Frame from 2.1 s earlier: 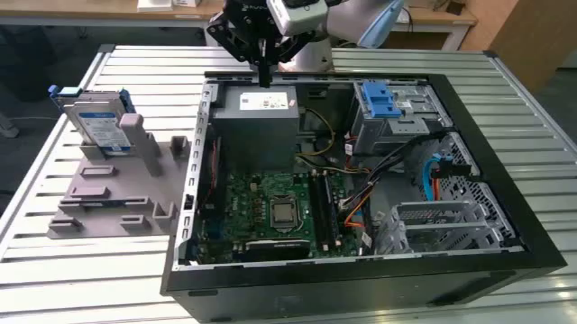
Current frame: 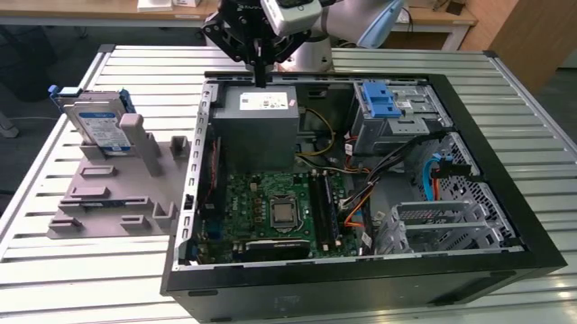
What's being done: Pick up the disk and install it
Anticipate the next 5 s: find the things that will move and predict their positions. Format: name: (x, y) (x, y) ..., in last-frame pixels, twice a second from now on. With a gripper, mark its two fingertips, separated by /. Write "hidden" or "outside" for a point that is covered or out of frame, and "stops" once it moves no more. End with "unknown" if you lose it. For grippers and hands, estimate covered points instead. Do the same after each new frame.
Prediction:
black robot gripper: (258, 86)/(263, 86) (257, 86)/(263, 86) (257, 86)/(262, 86) (255, 87)/(261, 87) (254, 87)/(259, 87) (252, 87)/(258, 87) (250, 87)/(256, 87) (249, 87)/(254, 87) (247, 87)/(252, 87) stops

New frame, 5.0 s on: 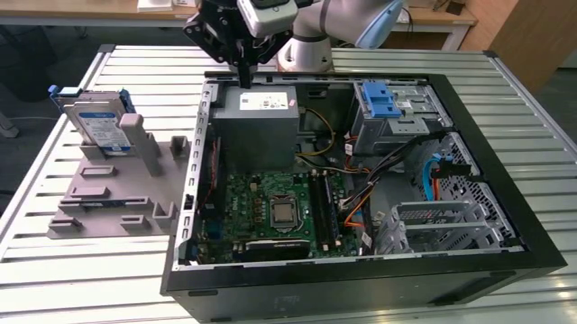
black robot gripper: (243, 87)/(248, 87) (241, 87)/(246, 87) (239, 88)/(244, 88) (237, 88)/(243, 88) (233, 88)/(239, 88) (229, 88)/(235, 88) (226, 88)/(231, 88) (222, 87)/(228, 87) (218, 85)/(224, 85) (214, 84)/(219, 84) (210, 83)/(216, 83)

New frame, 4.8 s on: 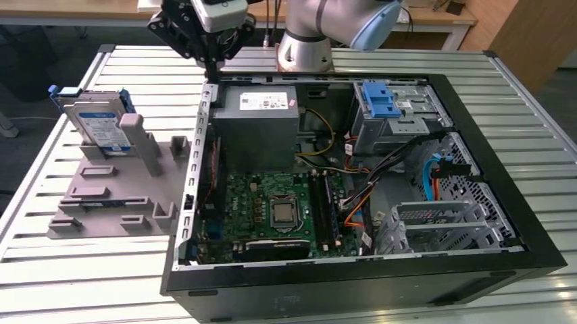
black robot gripper: (211, 83)/(216, 83) (210, 83)/(215, 83) (209, 83)/(215, 83) (207, 83)/(213, 83) (206, 83)/(211, 83) (203, 83)/(208, 83) (201, 83)/(206, 83) (199, 83)/(204, 83) (197, 83)/(202, 83) stops

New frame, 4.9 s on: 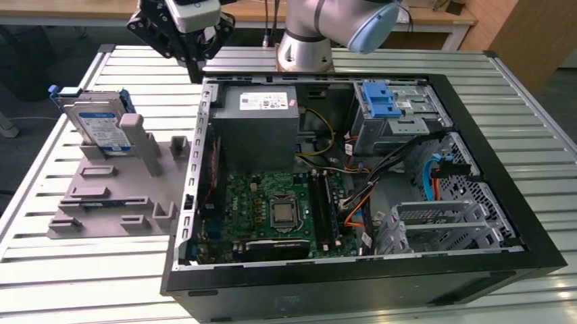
black robot gripper: (194, 83)/(199, 83) (190, 83)/(195, 83) (187, 83)/(192, 83) (185, 83)/(191, 83) (183, 83)/(189, 83) (181, 83)/(187, 83) (178, 83)/(184, 83) (175, 83)/(180, 83) (172, 83)/(177, 83) (169, 83)/(174, 83) (167, 83)/(172, 83)

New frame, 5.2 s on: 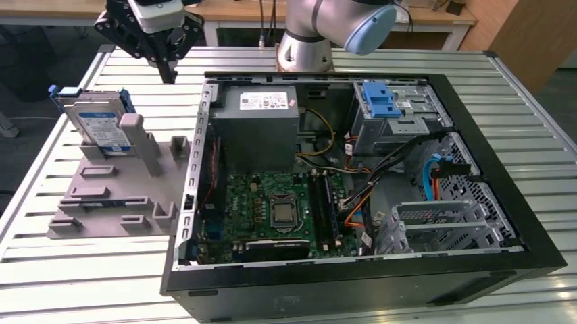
black robot gripper: (166, 83)/(171, 83) (164, 83)/(170, 83) (163, 83)/(169, 83) (163, 83)/(168, 83) (162, 83)/(168, 83) (160, 83)/(165, 83) (158, 83)/(163, 83) (155, 83)/(160, 83) (151, 83)/(157, 83) (147, 81)/(152, 81) (141, 80)/(146, 80)

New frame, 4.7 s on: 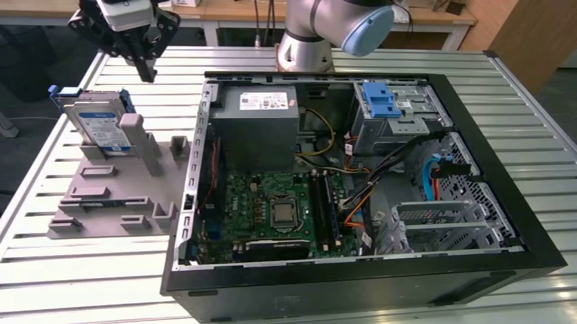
black robot gripper: (145, 81)/(151, 81) (138, 80)/(144, 80) (132, 79)/(137, 79) (128, 78)/(133, 78) (127, 78)/(133, 78) (117, 76)/(123, 76) (106, 74)/(111, 74) (93, 73)/(98, 73) (82, 73)/(87, 73) (72, 73)/(77, 73) (66, 73)/(72, 73)

